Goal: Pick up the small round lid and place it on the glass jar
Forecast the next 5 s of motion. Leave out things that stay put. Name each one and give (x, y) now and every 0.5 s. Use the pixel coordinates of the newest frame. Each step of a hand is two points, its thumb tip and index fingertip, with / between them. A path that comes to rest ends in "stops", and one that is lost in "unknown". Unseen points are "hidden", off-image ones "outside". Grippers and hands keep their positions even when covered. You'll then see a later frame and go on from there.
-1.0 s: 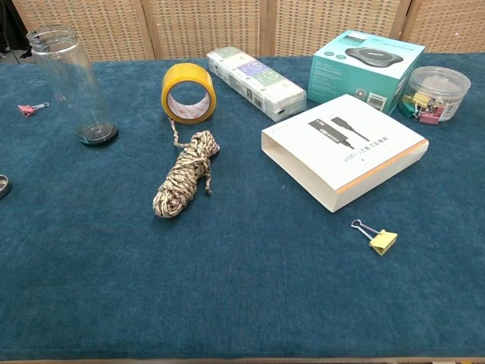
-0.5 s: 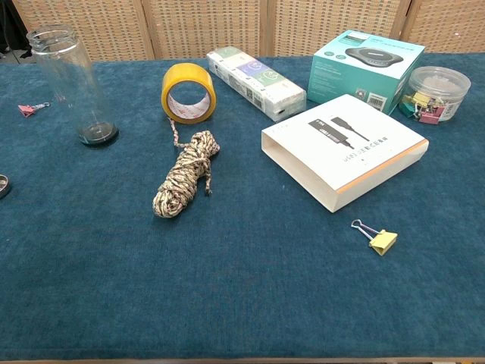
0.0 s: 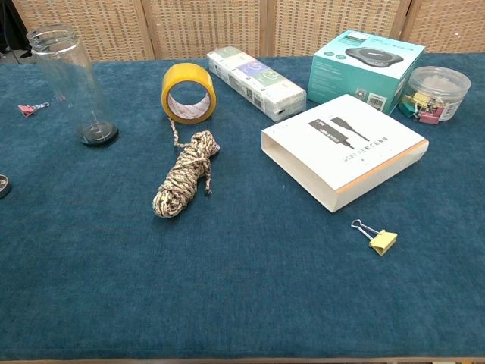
small round metal lid: (1, 187) (1, 187) (1, 187) (1, 187) (0, 188) (0, 188) hidden hidden (32, 2) (37, 12) (45, 22)
black robot hand: outside outside outside outside outside outside outside outside outside (27, 1)/(33, 0) (35, 7)/(40, 5)

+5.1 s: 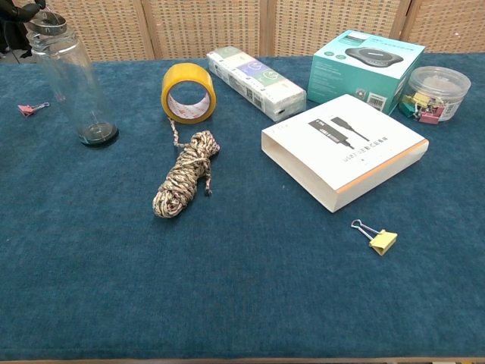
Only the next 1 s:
small round metal lid: (46, 24) (49, 32) (52, 39)
black robot hand: (37, 8)/(42, 6) (40, 17)/(44, 14) (35, 18)/(26, 3)

